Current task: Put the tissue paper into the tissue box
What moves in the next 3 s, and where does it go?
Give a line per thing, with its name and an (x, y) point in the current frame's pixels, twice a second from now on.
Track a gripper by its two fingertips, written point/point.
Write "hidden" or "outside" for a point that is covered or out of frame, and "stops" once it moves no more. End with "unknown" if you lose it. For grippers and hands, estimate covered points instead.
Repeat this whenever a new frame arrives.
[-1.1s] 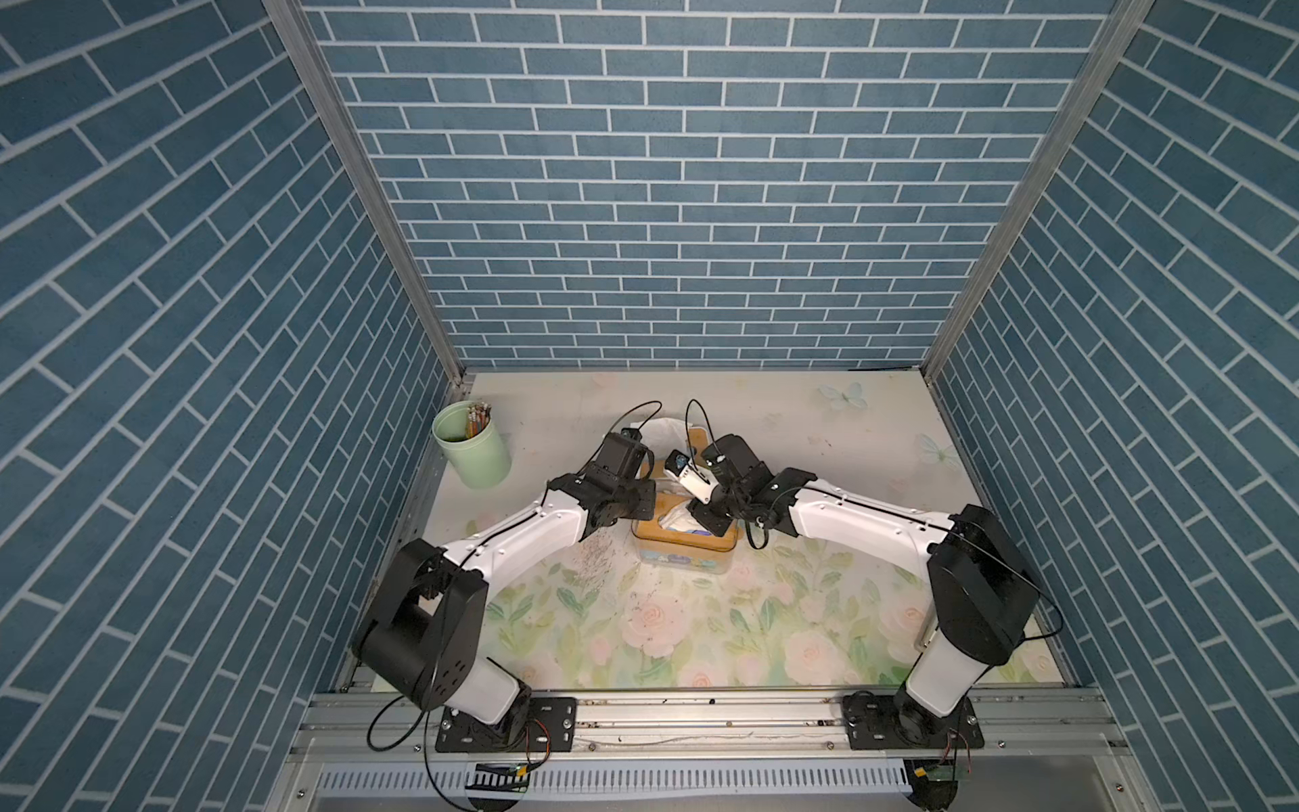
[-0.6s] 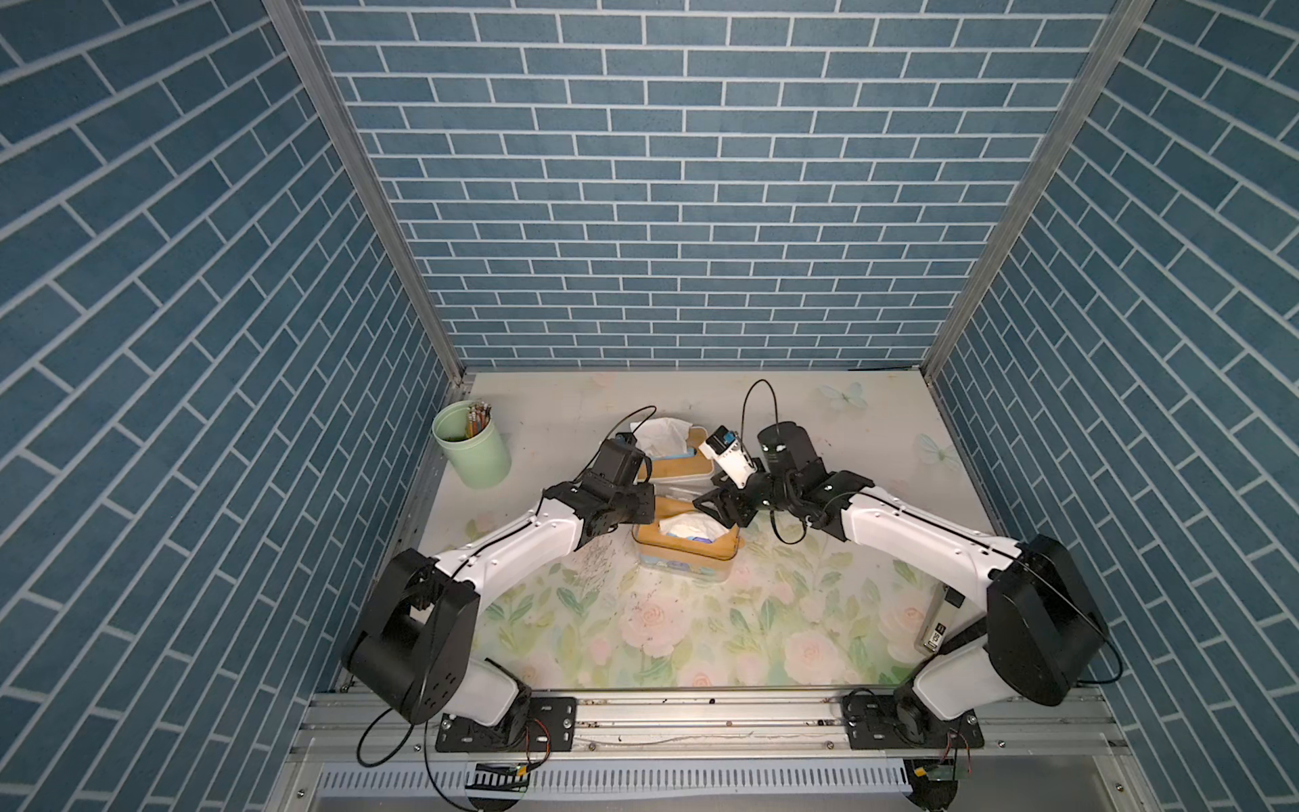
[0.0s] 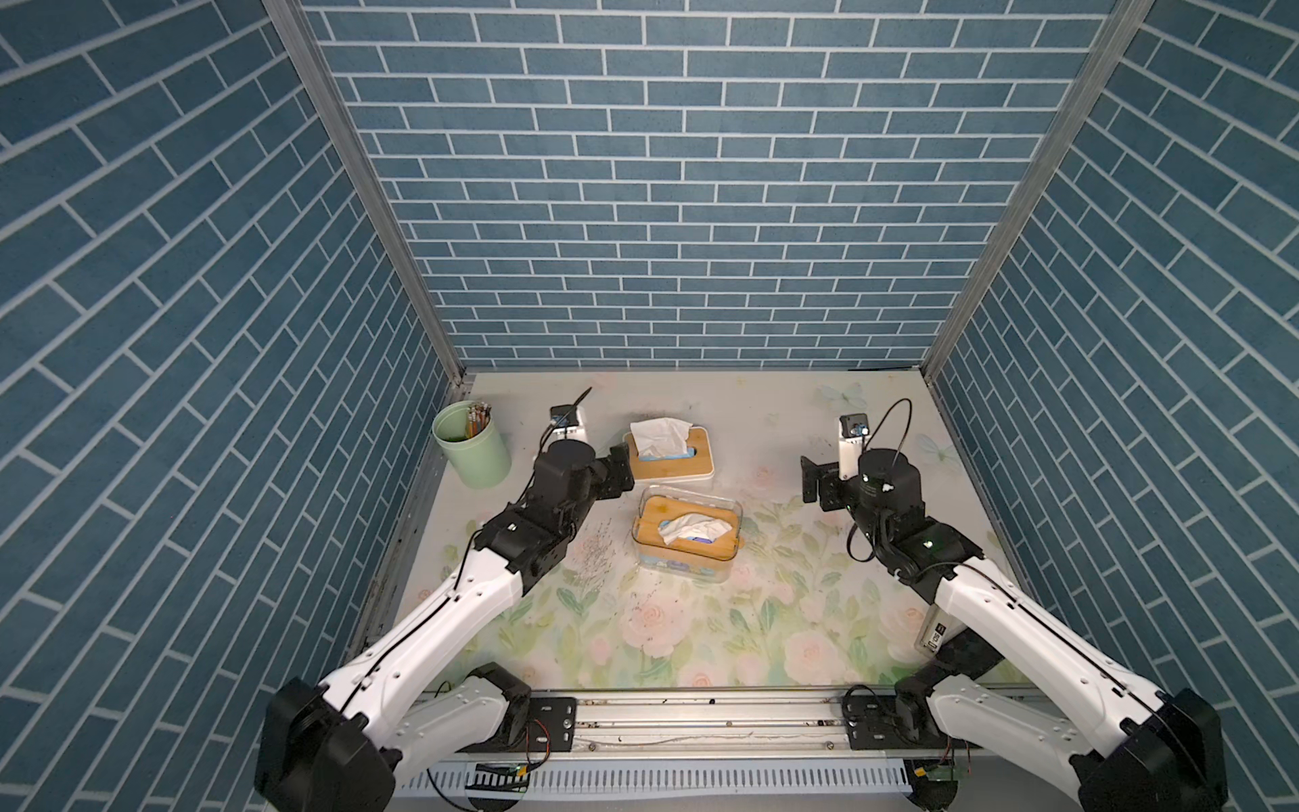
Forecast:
robot's left gripper: (580, 453)/(626, 447) (491, 484)/(544, 465) (497, 492)/(549, 481) (514, 475)/(566, 474) (502, 478)/(553, 476) stops
robot's right gripper: (803, 459)/(858, 450) (856, 497)/(912, 500) (849, 480)/(902, 480) stops

